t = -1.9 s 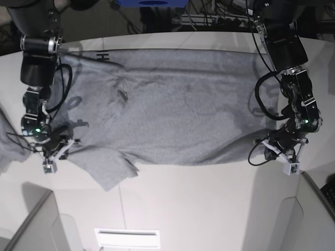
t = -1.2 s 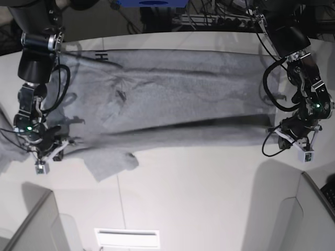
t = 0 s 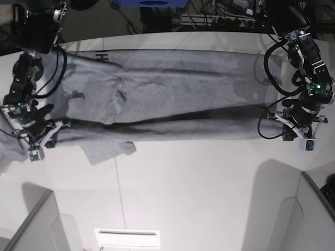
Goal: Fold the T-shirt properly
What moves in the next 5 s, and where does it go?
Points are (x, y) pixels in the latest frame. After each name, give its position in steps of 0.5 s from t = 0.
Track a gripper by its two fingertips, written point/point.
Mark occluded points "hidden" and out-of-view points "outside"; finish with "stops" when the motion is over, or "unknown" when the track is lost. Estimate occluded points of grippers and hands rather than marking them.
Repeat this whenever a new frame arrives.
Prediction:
grey T-shirt with black lettering: (157, 98) (157, 94) (157, 89) (154, 83) stops
robot's left gripper: (286, 139)/(285, 139) (285, 134)/(284, 134) (284, 124)/(283, 124) (282, 114)/(281, 113) (281, 104)/(280, 103) (278, 93)/(277, 93) (290, 96)/(268, 92) (271, 106)/(271, 106) (289, 98)/(289, 98) (302, 89)/(302, 89) (305, 87)/(305, 87)
robot's right gripper: (51, 148)/(50, 148) (41, 138)/(41, 138) (43, 117)/(43, 117) (41, 101)/(40, 101) (46, 94)/(45, 95) (48, 88)/(48, 88) (47, 88)/(35, 90) (51, 103)/(51, 103) (44, 109)/(44, 109) (86, 125)/(65, 132) (82, 130)/(81, 130)

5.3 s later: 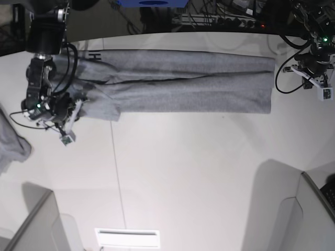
grey T-shirt with black lettering: (153, 83) (154, 82) (154, 82) (154, 82) (155, 91) (159, 105) (161, 104) (161, 104) (161, 104) (172, 102) (187, 103)
robot's left gripper: (305, 87)/(305, 87) (304, 88)/(304, 88) (278, 91)/(278, 91) (262, 95)/(262, 95) (261, 100)/(261, 100) (284, 115)/(284, 115) (310, 103)/(309, 104) (300, 87)/(283, 94) (277, 101)/(260, 105) (269, 99)/(268, 99) (299, 106)/(297, 106)
robot's right gripper: (76, 122)/(75, 122) (73, 98)/(72, 98) (76, 87)/(75, 88) (61, 94)/(58, 94) (68, 100)/(68, 100) (62, 123)/(62, 123) (54, 120)/(54, 120) (65, 113)/(65, 113) stops

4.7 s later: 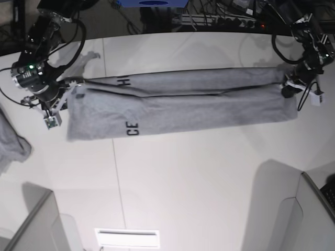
grey T-shirt with black lettering: (179, 101) (185, 104) (169, 104) (161, 105) stops
robot's left gripper: (290, 97)/(288, 98) (281, 108)/(279, 108) (238, 109)/(236, 109) (209, 114)/(207, 113) (195, 113)/(193, 113) (193, 114)/(192, 114) (193, 112)/(192, 111) (193, 112)/(192, 112) (196, 110)/(189, 109) (177, 109)/(162, 103) (162, 100)/(147, 90)

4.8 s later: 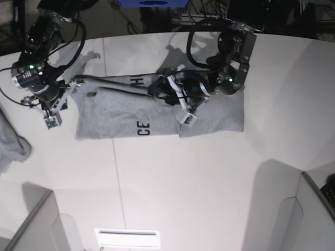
grey T-shirt with black lettering: (160, 105) (160, 105) (160, 105) (160, 105) (160, 105) (160, 105) (159, 105) (152, 105) (165, 106) (176, 106) (186, 106)
robot's left gripper: (163, 99)/(148, 91) (177, 90)/(163, 80) (290, 91)/(290, 91) (294, 76)/(294, 76) (285, 78)/(285, 78) (267, 85)/(267, 85) (262, 96)/(262, 96) (245, 102)/(245, 102) (230, 104)/(230, 104) (235, 103)/(235, 103) (238, 103)/(237, 103)
robot's right gripper: (65, 111)/(65, 111) (65, 112)/(65, 112) (77, 124)/(60, 123) (72, 117)/(62, 111) (91, 116)/(81, 111) (101, 107)/(90, 106) (99, 110)/(97, 110) (89, 114)/(88, 114) (115, 128)/(113, 128) (155, 124)/(153, 125) (181, 120)/(180, 120)

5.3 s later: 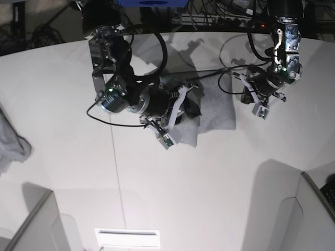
grey T-shirt with black lettering: (193, 106) (199, 104) (202, 103) (202, 103) (202, 102) (203, 102) (208, 99) (207, 99) stops
robot's left gripper: (242, 101)/(242, 100) (243, 97)/(243, 97) (243, 94)/(242, 94) (265, 78)/(265, 78) (292, 72)/(292, 72) (303, 71)/(303, 71) (301, 71)/(301, 71) (261, 88)/(260, 87) (256, 101)/(233, 100) (233, 105)/(212, 102) (224, 97)/(221, 97)
robot's right gripper: (198, 119)/(197, 120) (220, 110)/(218, 111) (227, 109)/(226, 110) (224, 111)/(223, 112) (224, 113)/(212, 117) (251, 107)/(238, 114) (269, 107)/(257, 118) (163, 127)/(163, 127) (117, 101)/(116, 101) (110, 103)/(110, 103) (97, 107)/(96, 107)

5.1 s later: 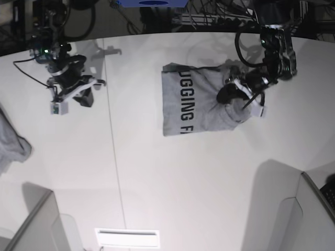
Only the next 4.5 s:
grey T-shirt with black lettering: (205, 99) (184, 99) (172, 94) (171, 102) (170, 102) (170, 102) (170, 99) stops
robot's left gripper: (222, 100)/(219, 100) (199, 109)/(196, 107) (187, 115)/(186, 111) (173, 118)/(173, 114) (172, 118)/(173, 114) (173, 117)/(173, 112) (173, 122)/(173, 114) (175, 151)/(175, 117) (210, 179)/(191, 150) (251, 129)/(251, 129)
robot's right gripper: (84, 107)/(84, 107) (60, 88)/(59, 88) (59, 70)/(59, 69) (64, 58)/(64, 58) (65, 58)/(65, 58) (64, 61)/(64, 60) (64, 60)/(64, 60) (64, 60)/(64, 60) (73, 61)/(73, 61) (62, 64)/(62, 64)

